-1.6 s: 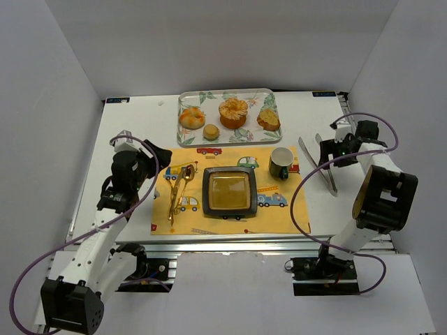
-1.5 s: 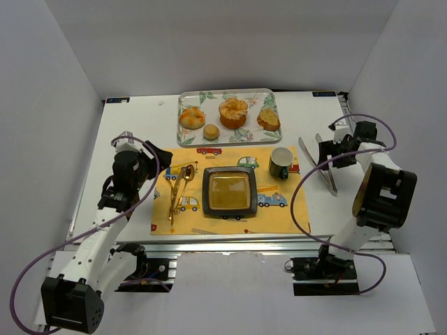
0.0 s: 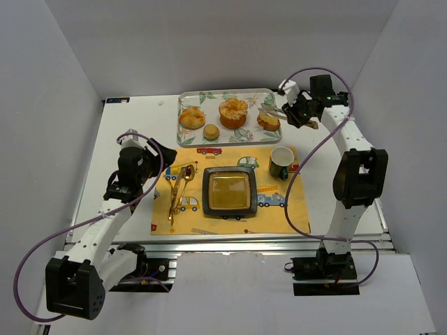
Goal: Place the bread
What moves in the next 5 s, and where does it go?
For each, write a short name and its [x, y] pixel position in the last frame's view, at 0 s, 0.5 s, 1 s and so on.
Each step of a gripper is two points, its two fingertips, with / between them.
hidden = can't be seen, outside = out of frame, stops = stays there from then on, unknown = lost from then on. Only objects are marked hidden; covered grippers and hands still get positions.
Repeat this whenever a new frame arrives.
metal tongs: [288, 116] [251, 120] [250, 119] [250, 121] [252, 121] [251, 122] [251, 124] [253, 138] [260, 184] [258, 183] [246, 148]
large almond-topped ring bread: [233, 113] [233, 113] [233, 113] [233, 113] [233, 113] [233, 113] [231, 113] [227, 127] [230, 180] [228, 191] [228, 191]
robot's right gripper: [287, 122]/[291, 116] [260, 124]/[262, 115] [256, 126]/[258, 116] [258, 126]/[260, 115] [260, 125]/[264, 114] [257, 128]/[260, 118] [258, 125]/[259, 122] [265, 156]/[265, 152] [271, 190]/[270, 180] [268, 190]/[268, 178] [244, 141]/[248, 135]

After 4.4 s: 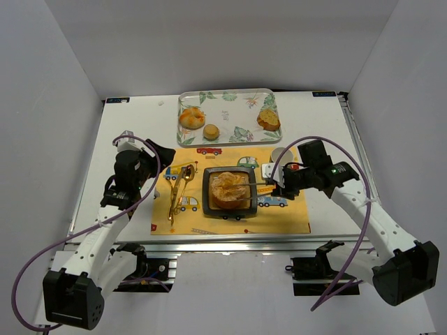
metal tongs: [261, 191] [249, 154] [239, 132] [239, 129] [237, 133] [236, 140] [235, 138] [242, 130] [263, 182] [265, 181] [267, 174]
small round bun: [211, 132] [211, 132] [211, 132] [211, 132] [211, 132] [210, 133] [208, 132] [207, 123] [222, 184] stops
robot's right gripper: [271, 195]/[270, 183] [257, 161]/[259, 152] [239, 136]/[245, 132] [237, 133]/[245, 132] [236, 138]/[245, 139] [234, 144]/[240, 147] [233, 144]/[236, 145] [251, 140]/[253, 137] [271, 189]/[272, 184] [271, 186]/[274, 176] [272, 178]/[275, 167]

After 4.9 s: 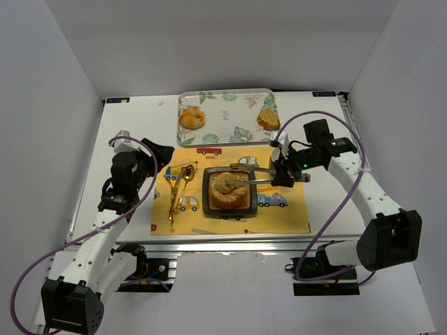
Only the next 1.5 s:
metal tongs: [267, 176] [267, 166] [322, 138] [327, 155]
robot's left gripper: [159, 157]/[172, 147] [159, 158]/[172, 147] [174, 153]/[175, 153] [177, 162]/[186, 156]
robot's right gripper: [271, 184]/[274, 173] [271, 172]/[275, 162] [324, 135]/[324, 135] [323, 166]/[338, 166]

